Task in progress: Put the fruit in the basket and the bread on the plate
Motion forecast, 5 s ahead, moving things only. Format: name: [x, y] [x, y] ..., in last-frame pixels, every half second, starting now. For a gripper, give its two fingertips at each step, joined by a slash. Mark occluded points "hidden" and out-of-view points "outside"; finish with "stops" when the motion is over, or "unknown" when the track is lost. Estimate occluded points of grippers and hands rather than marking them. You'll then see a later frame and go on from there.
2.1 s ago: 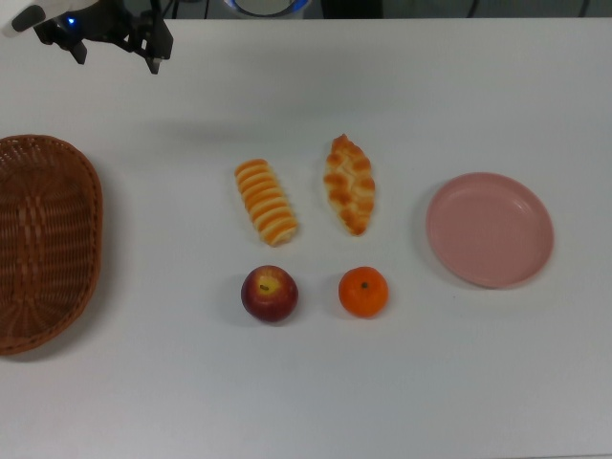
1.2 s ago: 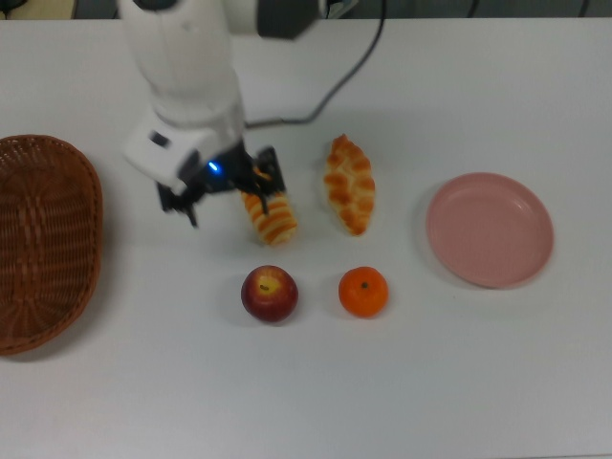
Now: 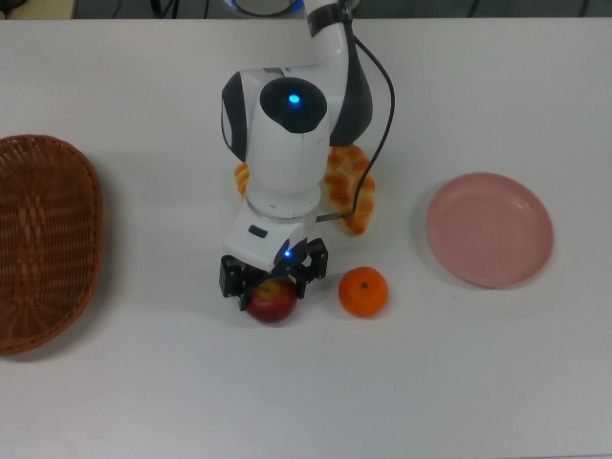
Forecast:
red apple: [271, 295] [185, 279] [38, 232] [18, 234] [29, 232] stops
striped bread roll: [266, 203] [266, 203] [266, 203] [266, 203] [266, 203] [266, 203] [266, 202] [301, 199] [396, 195] [501, 193] [504, 199]
gripper: [243, 307]/[295, 296] [147, 278]/[208, 289] outside/[39, 233] outside/[48, 240] [49, 193]/[112, 210] [228, 212]/[285, 209] [248, 225]/[295, 217] [265, 228]/[287, 224] [402, 217]/[417, 213] [527, 202]/[537, 196] [490, 218]/[528, 202]

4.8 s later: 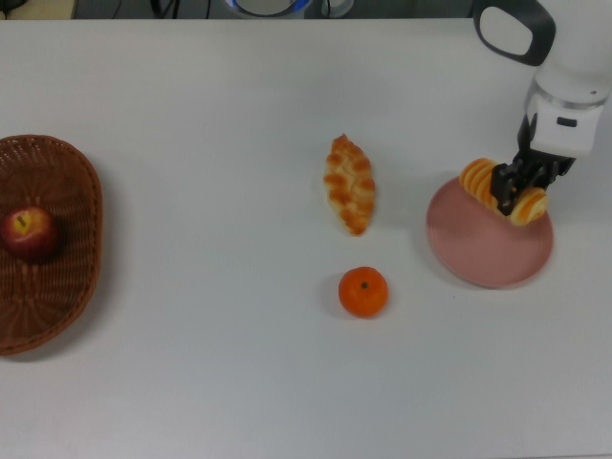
red apple: [31, 234] [31, 234] [31, 234] [31, 234] [31, 234] [31, 234] [31, 234] [38, 224] [37, 219] stops
striped bread roll: [503, 192] [505, 212] [506, 223] stops
orange: [363, 292] [363, 292] [363, 292] [361, 292] [352, 296] [298, 301] [58, 269] [2, 248] [31, 260] [35, 266] [37, 266]
gripper: [506, 211]/[535, 197] [470, 224]/[523, 208] [367, 283]/[427, 274] [335, 295]/[389, 287] [324, 296]/[370, 288] [291, 298]/[340, 299] [25, 249]/[75, 272] outside/[12, 250] outside/[21, 245] [154, 160]/[217, 168] [281, 146]/[333, 136]

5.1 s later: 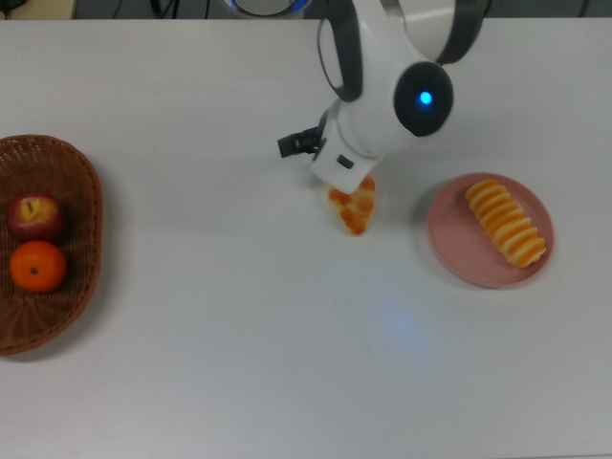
pointed braided bread: [350, 185] [350, 185] [350, 185] [348, 186] [357, 189] [444, 210] [483, 223] [471, 226] stops
gripper: [290, 149]/[340, 138] [322, 159]/[365, 143] [330, 159]/[356, 148] [338, 156]/[346, 154] [346, 157]/[354, 154] [448, 177]/[455, 174] [462, 186]/[480, 177] [432, 181]/[484, 166] [225, 104]/[296, 113] [115, 95]/[184, 110] [116, 98]/[186, 108]

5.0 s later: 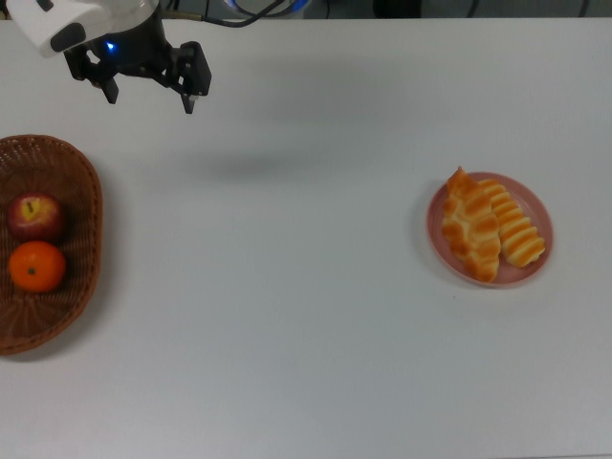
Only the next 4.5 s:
gripper: [116, 98]/[187, 108] [107, 100]/[176, 106] [112, 102]/[181, 107] [118, 103]/[187, 108] [118, 104]/[187, 109] [119, 107]/[188, 111] [122, 109]/[191, 112] [123, 109]/[192, 113] [133, 113]/[202, 115] unknown

